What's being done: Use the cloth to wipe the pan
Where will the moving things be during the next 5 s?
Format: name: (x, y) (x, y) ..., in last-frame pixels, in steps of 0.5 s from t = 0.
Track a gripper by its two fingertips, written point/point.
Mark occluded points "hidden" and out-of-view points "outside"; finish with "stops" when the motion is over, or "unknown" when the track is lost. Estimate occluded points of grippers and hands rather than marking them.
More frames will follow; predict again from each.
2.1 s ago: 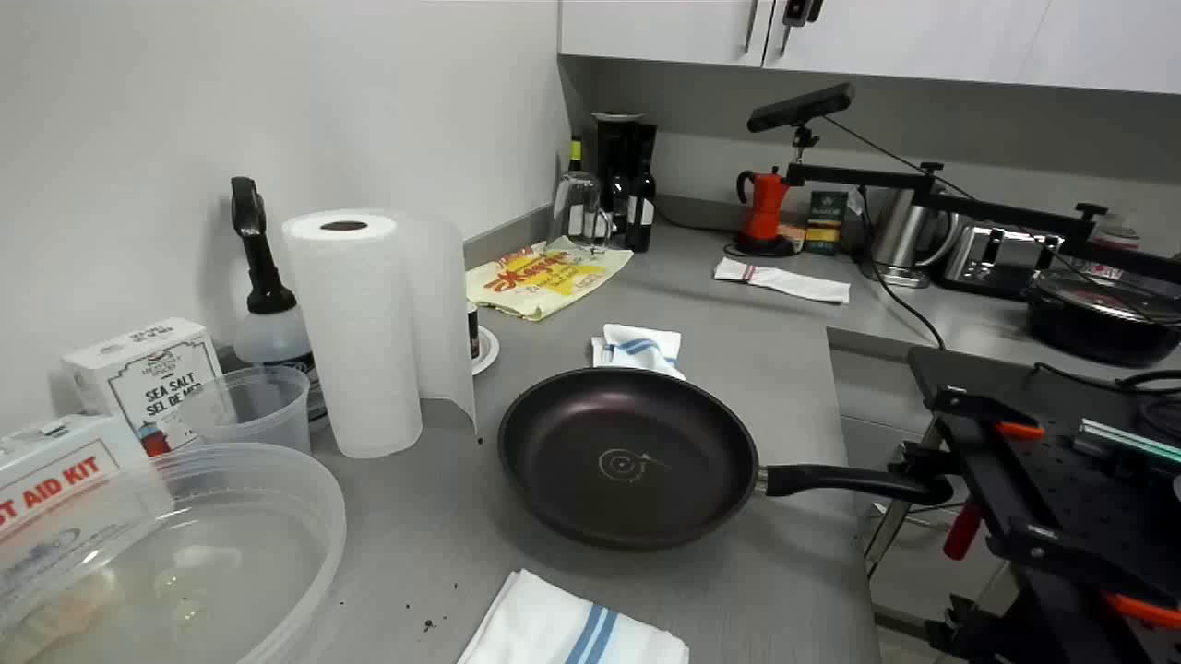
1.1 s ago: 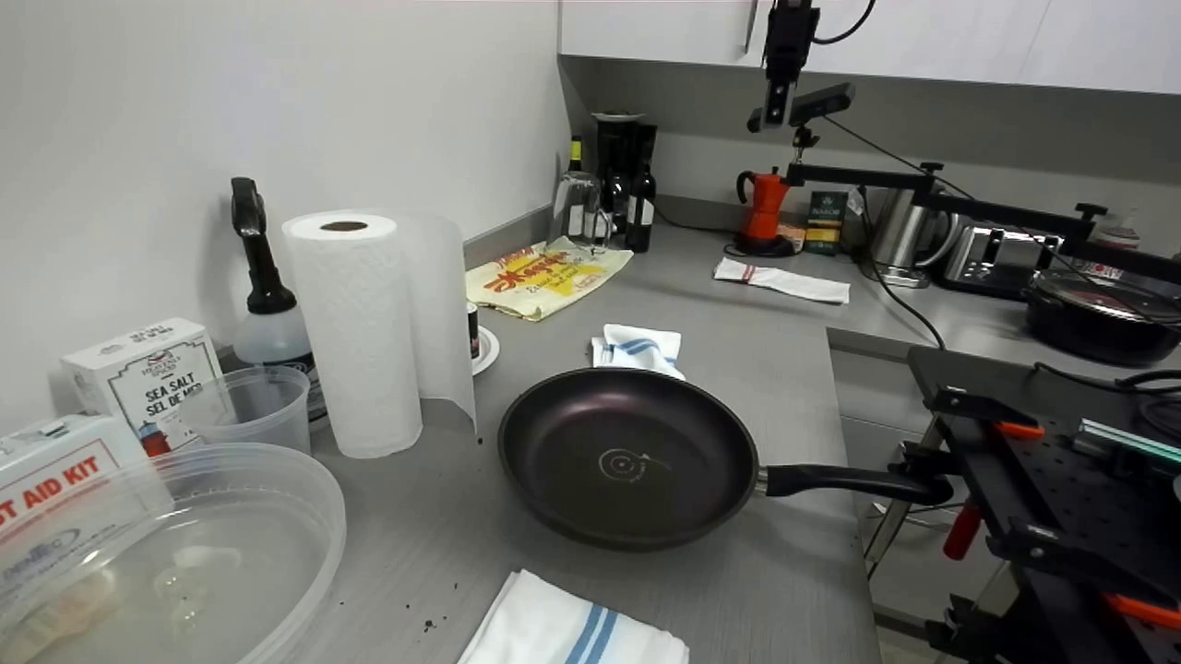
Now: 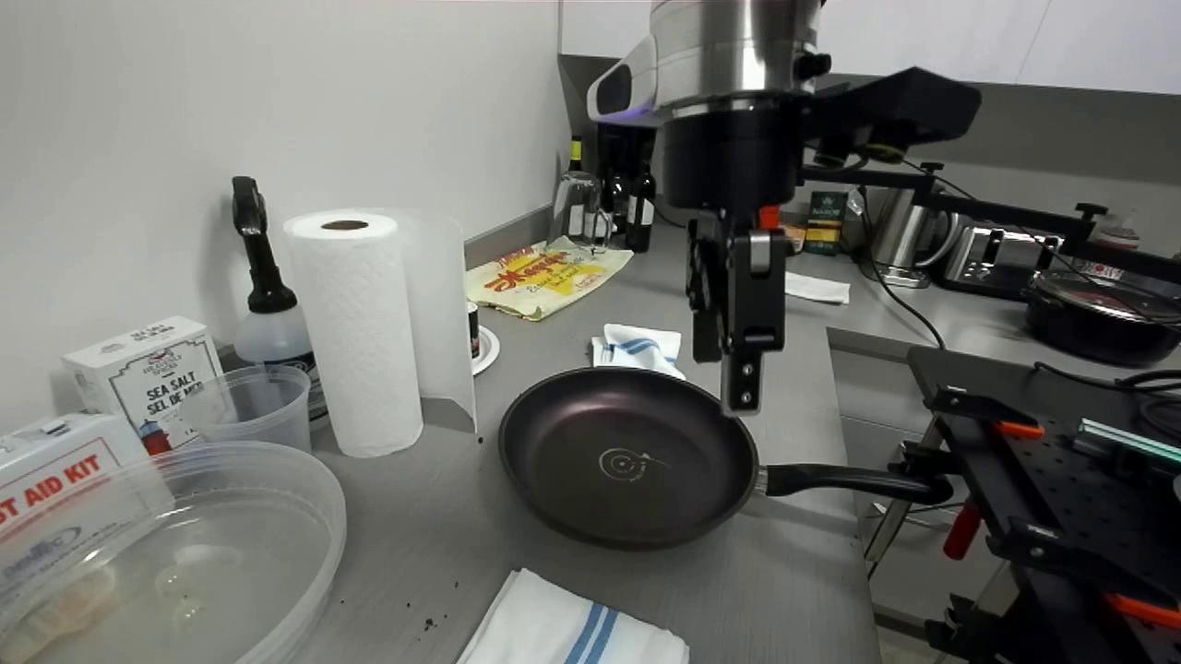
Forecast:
white cloth with blue stripes: (568, 642) (568, 642) (568, 642) (568, 642) (568, 642) (568, 642) (568, 642) (568, 642) (567, 641) (566, 629) (572, 595)
gripper: (705, 359)/(734, 409) (691, 479)/(724, 568) (626, 573)/outside (560, 603)/outside (558, 612)/outside (569, 623)/outside (560, 642)/outside (556, 661)/outside outside outside (545, 638)/(548, 653)

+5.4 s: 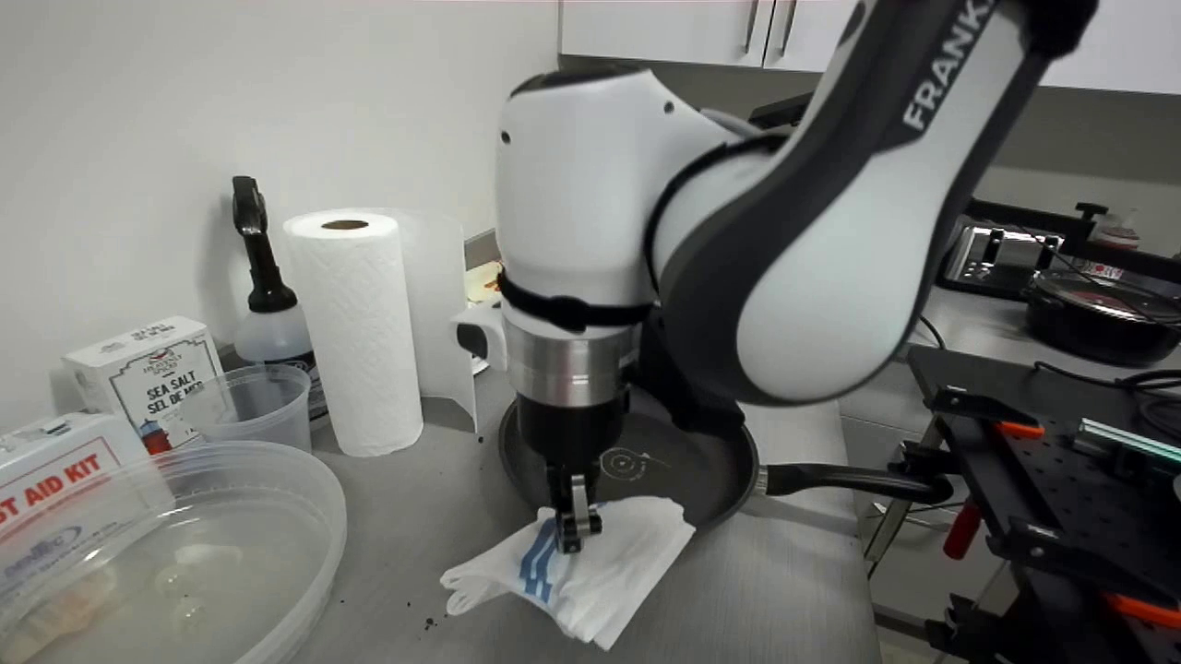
white cloth with blue stripes: (576, 568) (593, 419) (631, 321) (633, 304) (618, 332) (622, 339) (641, 346) (653, 363) (664, 381) (667, 391) (660, 391)
gripper: (565, 537)/(567, 549) (584, 392)/(584, 400) (623, 300)/(622, 305) (628, 280)/(626, 285) (604, 308)/(602, 315) (606, 317)/(604, 324) (630, 323)/(628, 330) (641, 340)/(638, 347) (654, 360)/(651, 366) (659, 377)/(657, 384) (649, 380)/(647, 386)

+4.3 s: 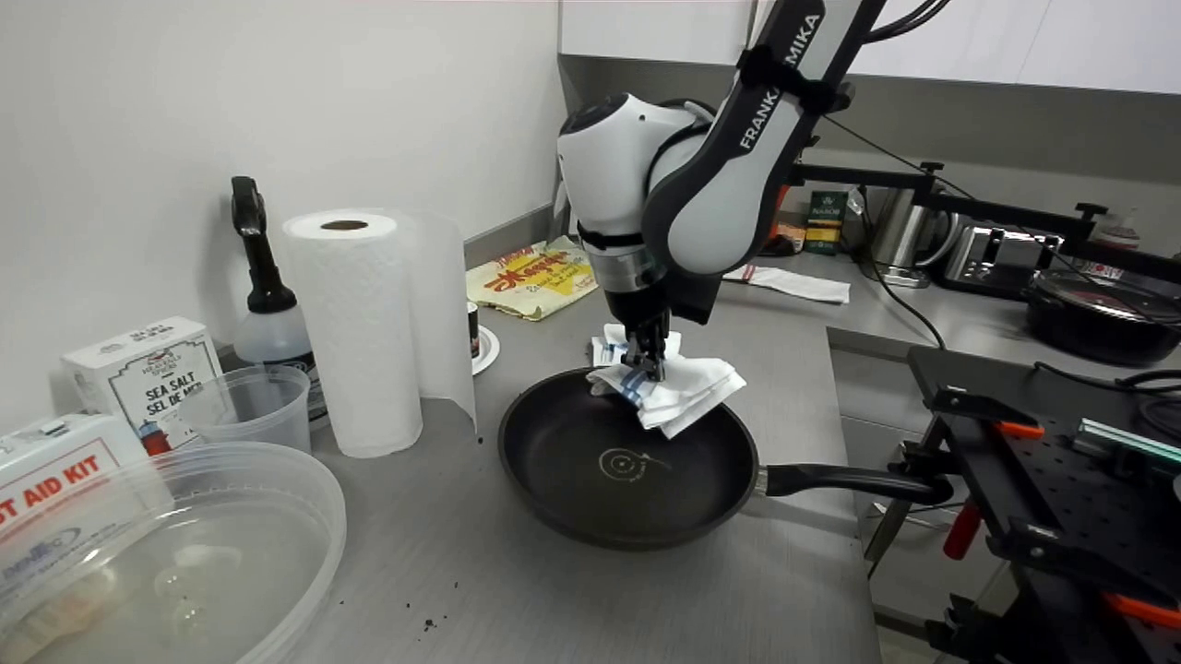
white cloth with blue stripes: (670, 391) (663, 391) (656, 391) (639, 407) (620, 427) (614, 449) (614, 463) (615, 474) (619, 480) (610, 475) (590, 437)
gripper: (658, 370)/(656, 377) (655, 381)/(653, 387) (646, 377)/(643, 384) (638, 384)/(636, 391) (608, 414)/(604, 421) (603, 437)/(598, 443) (599, 454)/(594, 460) (604, 466)/(598, 472) (613, 478)/(606, 484) (610, 471)/(602, 477) (586, 434)/(578, 438)

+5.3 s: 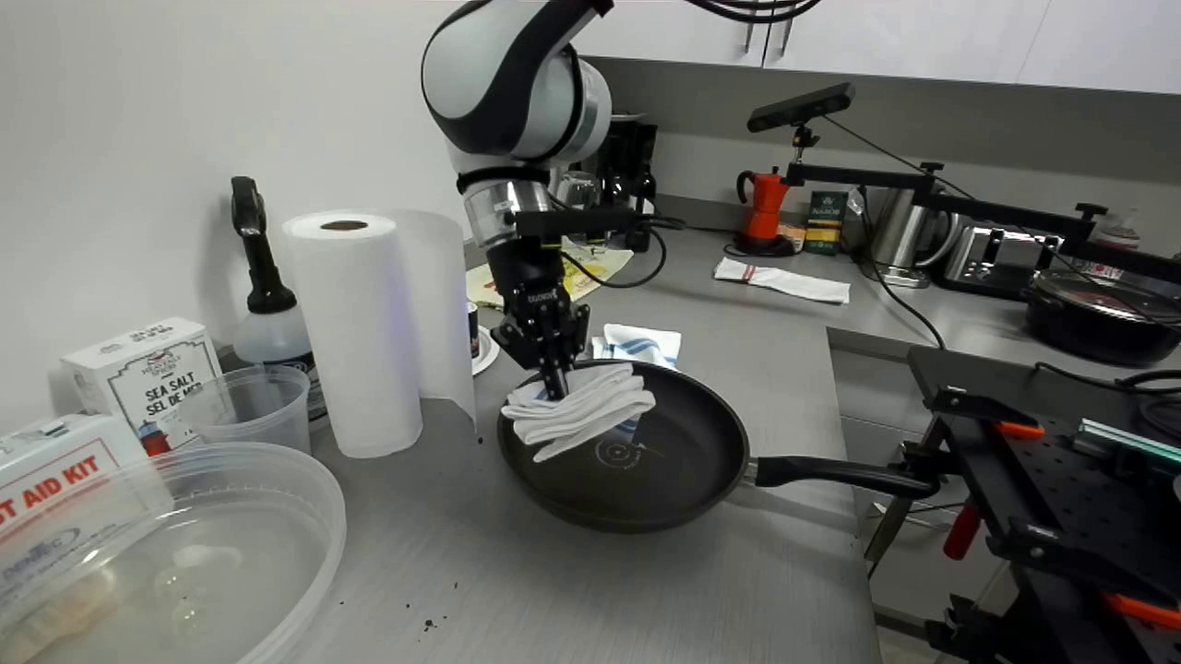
white cloth with blue stripes: (578, 409) (534, 382) (522, 411) (542, 467) (564, 546) (559, 606) (533, 646) (542, 636) (550, 627) stops
gripper: (576, 399)/(568, 403) (522, 367)/(515, 372) (509, 394)/(503, 399) (525, 433)/(521, 440) (560, 514)/(559, 524) (566, 589)/(567, 604) (526, 630)/(528, 648) (521, 597)/(523, 613) (545, 606)/(548, 621) (550, 603)/(561, 654) (545, 580)/outside

